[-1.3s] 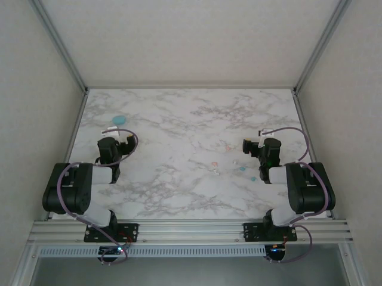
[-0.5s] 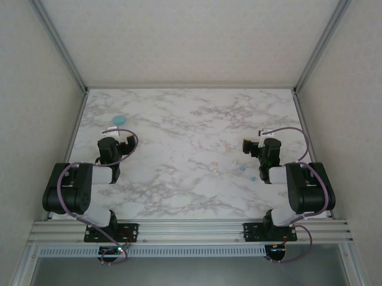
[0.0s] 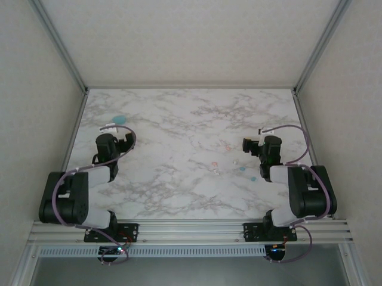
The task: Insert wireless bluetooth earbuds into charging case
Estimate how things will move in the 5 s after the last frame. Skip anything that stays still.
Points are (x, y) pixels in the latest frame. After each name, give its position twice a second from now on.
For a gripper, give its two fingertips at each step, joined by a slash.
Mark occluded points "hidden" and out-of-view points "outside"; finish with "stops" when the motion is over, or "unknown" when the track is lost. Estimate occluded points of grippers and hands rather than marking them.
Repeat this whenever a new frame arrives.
blue earbud charging case: (119, 120) (119, 120) (119, 120) (119, 120) (119, 120) (119, 120) (129, 123) (154, 133) (184, 152) (186, 155) (188, 158)
robot's left gripper: (107, 135)/(128, 133) (101, 118)/(114, 114) (109, 119)/(122, 115) (110, 115)/(125, 112) (113, 117)/(128, 115) (113, 117)/(127, 116) (117, 119)/(128, 117) (155, 131)/(165, 132) (182, 148)/(192, 152) (188, 153)/(197, 158) (185, 153)/(197, 160)
robot's right gripper: (248, 139)/(268, 139) (239, 121)/(254, 125) (228, 130)/(243, 134) (228, 130)/(244, 134) (229, 132)/(246, 138) (229, 132)/(246, 137) (229, 132)/(247, 137) (233, 134)/(250, 140) (242, 132)/(260, 138) (238, 136)/(253, 138) (234, 137)/(248, 138)

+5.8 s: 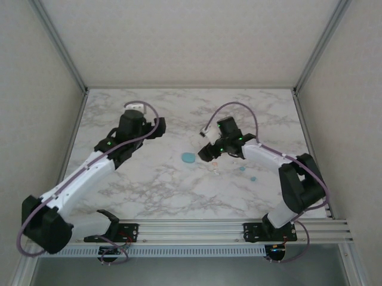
blue earbud charging case: (188, 158) (188, 158) (188, 158) (189, 158) (193, 145) (199, 125) (201, 117) (202, 113) (201, 111) (200, 109) (200, 107)
robot's left gripper: (138, 120)/(161, 119) (125, 123)/(146, 120) (124, 125)/(146, 121) (121, 126)/(142, 121) (155, 110)/(170, 106) (190, 117)/(198, 117) (197, 119)/(198, 119) (198, 113)/(199, 112) (199, 110)/(200, 109) (199, 108)/(200, 107) (191, 107)/(197, 105)
robot's right gripper: (200, 153)/(209, 143) (192, 163)/(196, 150) (189, 165)/(191, 154) (189, 162)/(190, 156) (194, 135)/(197, 128) (197, 127)/(201, 120) (197, 126)/(201, 118) (207, 122)/(216, 111) (203, 118)/(209, 108) (202, 115)/(207, 106) (202, 112)/(206, 105)

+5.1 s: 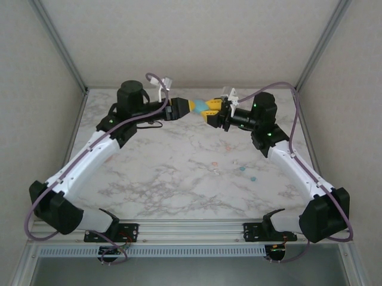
blue earbud charging case: (199, 107) (197, 109) (195, 111) stops
robot's left gripper: (187, 104)/(194, 105) (180, 107)/(185, 119) (188, 108)/(190, 120) (190, 108)/(191, 120) (192, 111)/(193, 122) (193, 109)/(194, 120) stops
robot's right gripper: (202, 112)/(205, 105) (200, 115)/(201, 108) (200, 118)/(201, 110) (198, 118)/(199, 111) stops

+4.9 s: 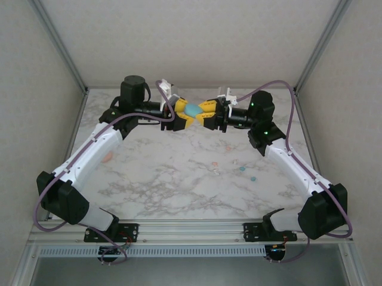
blue earbud charging case: (193, 110) (193, 111) (193, 110) (192, 109) (190, 105) (187, 98) (186, 99) stops
robot's left gripper: (193, 108)/(194, 120) (193, 109)/(193, 117) (192, 109)/(193, 117) (190, 109)/(192, 117) (190, 109)/(193, 116) (185, 100)/(190, 107) (185, 103)/(189, 109) stops
robot's right gripper: (197, 115)/(199, 108) (197, 116)/(199, 108) (197, 116)/(200, 107) (198, 107)/(203, 97) (197, 97)/(205, 91) (234, 99)/(243, 103) (246, 156)/(253, 160) (241, 159)/(248, 162) (235, 157)/(243, 160) (235, 161)/(244, 164) (233, 160)/(244, 164)

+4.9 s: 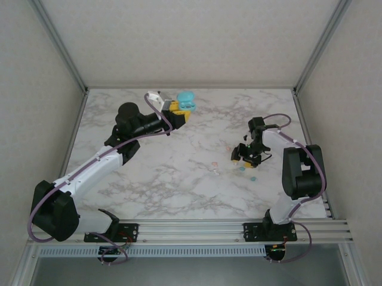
blue earbud: (242, 169) (242, 169) (242, 169) (241, 169) (241, 170) (239, 167) (231, 154) (222, 141) (216, 129) (216, 118) (215, 112)
robot's right gripper: (234, 161)/(244, 165) (233, 160)/(243, 164) (233, 164)/(244, 168) (236, 166)/(245, 169) (238, 167)/(244, 167) (238, 168)/(243, 169) (239, 169)/(243, 169) (230, 153)/(233, 154) (212, 124)/(213, 126) (212, 112)/(213, 114) (215, 106)/(216, 108)

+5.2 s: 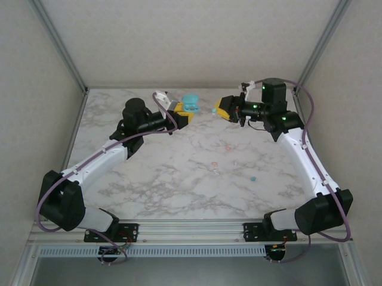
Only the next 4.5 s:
blue earbud charging case: (190, 104) (193, 108) (196, 110) stops
blue earbud: (214, 111) (209, 110) (201, 110) (198, 110) stops
robot's left gripper: (189, 107)/(193, 113) (191, 111)/(194, 117) (195, 112)/(198, 118) stops
robot's right gripper: (215, 106)/(216, 109) (210, 106)/(210, 108) (201, 105)/(202, 107) (197, 107)/(197, 109) (196, 107)/(197, 108) (195, 108)/(196, 109) (196, 108)/(198, 111) (197, 108)/(200, 111) (197, 107)/(201, 111) (199, 106)/(203, 109)

